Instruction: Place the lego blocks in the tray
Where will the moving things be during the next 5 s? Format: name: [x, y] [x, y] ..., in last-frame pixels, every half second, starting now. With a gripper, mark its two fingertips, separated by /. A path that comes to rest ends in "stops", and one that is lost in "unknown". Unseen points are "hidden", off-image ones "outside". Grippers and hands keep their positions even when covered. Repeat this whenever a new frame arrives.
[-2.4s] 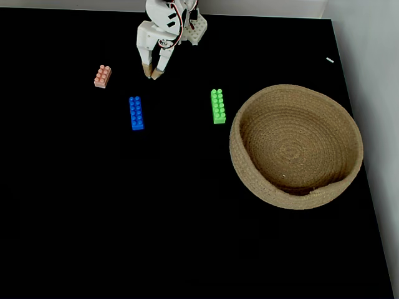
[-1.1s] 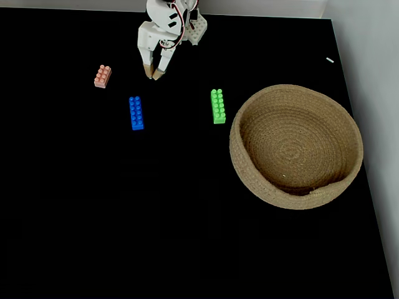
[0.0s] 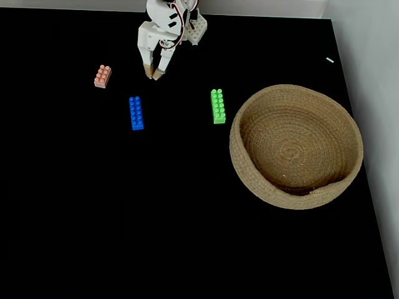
white robot gripper: [150, 78]/[155, 79] [150, 78]/[155, 79] [150, 78]/[155, 79] [152, 81]/[156, 82] [153, 83]/[158, 85] [155, 85]/[162, 87] [159, 84]/[169, 85] [162, 81]/[174, 82] [164, 78]/[179, 80] [163, 78]/[184, 81] [156, 81]/[182, 84]

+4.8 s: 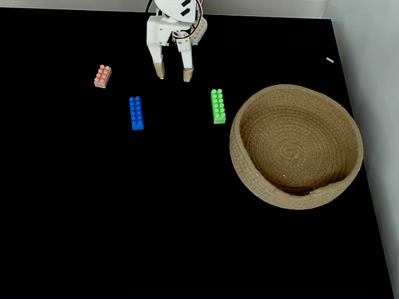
blue lego block: [137, 113] [137, 113] [137, 113] [137, 113] [137, 113] [137, 113] [133, 114] [133, 111] [164, 102] [222, 115] [263, 107]
white robot gripper: [162, 78]/[186, 82] [148, 86]/[176, 87] [134, 93]/[165, 93] [117, 100]/[150, 99] [117, 112]/[151, 110] [121, 119]/[153, 116] [120, 121]/[145, 120] [125, 118]/[142, 120] [155, 109]/[175, 110] [212, 123]/[233, 121] [255, 116]/[274, 112]

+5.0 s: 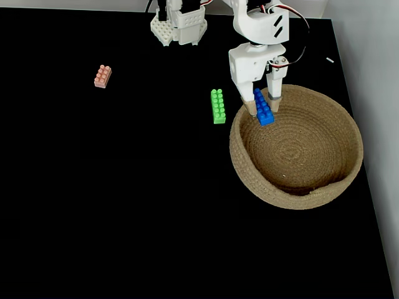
blue lego block: [263, 107] [265, 133] [266, 154] stops
green lego block: [218, 107] [218, 107] [218, 107] [218, 107] [218, 107] [218, 107] [218, 107] [213, 108] [210, 107] [222, 98] [250, 108]
white robot gripper: [255, 116]/[274, 112] [263, 123]/[295, 112] [260, 125]/[301, 110] [212, 108]/[249, 102] [187, 98]/[220, 97] [196, 100]/[227, 98] [204, 102]/[234, 98] [201, 107]/[224, 105] [201, 110]/[219, 108] [211, 102]/[230, 100] [239, 112]/[257, 108]

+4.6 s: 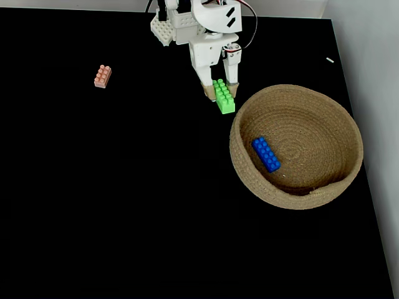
green lego block: [224, 97] [256, 111] [286, 110] [275, 140] stops
pink lego block: [103, 77] [103, 77] [103, 77] [103, 77] [103, 77] [103, 77] [103, 77] [98, 79] [102, 83] [155, 92] [248, 113]
white robot gripper: [213, 101]/[232, 98] [245, 115]/[263, 111] [274, 113]/[293, 107] [243, 126]/[277, 113] [115, 97]/[150, 103] [103, 84]/[134, 92] [91, 71]/[118, 81] [89, 74]/[108, 84] [96, 82]/[110, 90] [145, 94]/[164, 98] [239, 119]/[256, 115]

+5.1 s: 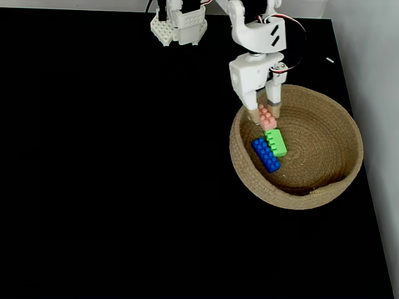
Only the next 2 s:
pink lego block: [266, 118] [297, 174] [305, 183] stops
white robot gripper: [257, 124]/[275, 118] [281, 126]/[316, 107] [204, 115]/[242, 104] [185, 100]/[219, 94] [165, 85]/[197, 84]

